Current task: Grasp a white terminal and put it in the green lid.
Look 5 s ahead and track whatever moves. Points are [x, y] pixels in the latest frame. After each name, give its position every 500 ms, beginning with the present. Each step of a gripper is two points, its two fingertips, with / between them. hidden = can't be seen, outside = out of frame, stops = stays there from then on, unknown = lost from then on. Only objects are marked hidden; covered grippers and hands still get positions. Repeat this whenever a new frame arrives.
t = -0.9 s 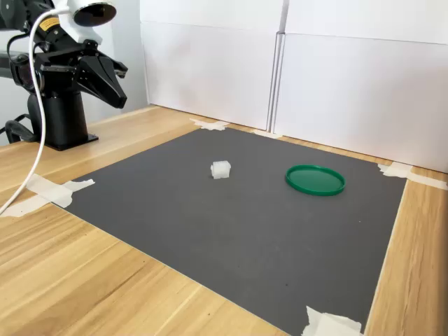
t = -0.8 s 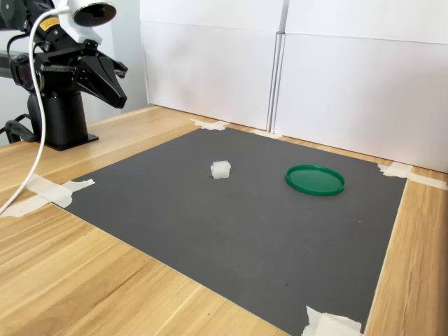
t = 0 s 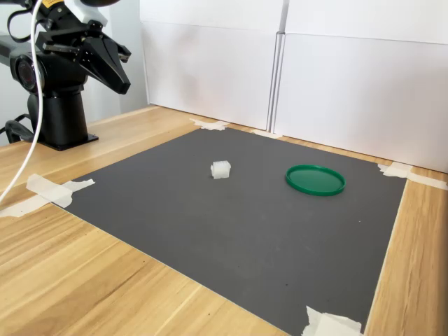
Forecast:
white terminal block: [221, 169] [221, 169] [221, 169] [221, 169] [221, 169] [221, 169] [221, 169] [221, 169] [221, 169] [239, 156] [298, 133]
black gripper: [126, 90]/[128, 88] [158, 78]/[158, 76] [177, 99]/[176, 97] [193, 108]/[185, 103] [209, 116]/[195, 109] [223, 129]/[205, 119] [227, 155]/[209, 142] [229, 175]/[211, 159] [225, 177]/[214, 166] [242, 162]/[235, 155] [301, 138]/[292, 133]

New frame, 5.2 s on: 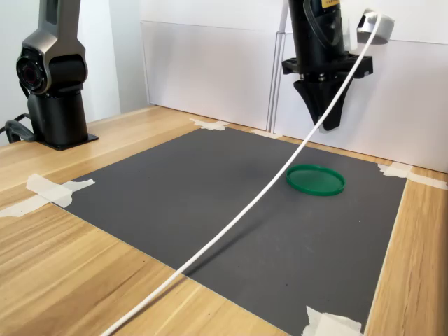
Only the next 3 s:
white terminal block: [329, 123] [313, 167] [315, 171] stops
black gripper: [332, 128]/[322, 124] [316, 171]/[308, 165] [331, 162]/[315, 155] [313, 88]/[301, 84] [261, 49]/[257, 48] [206, 57]/[205, 56] [150, 66]/[153, 64]

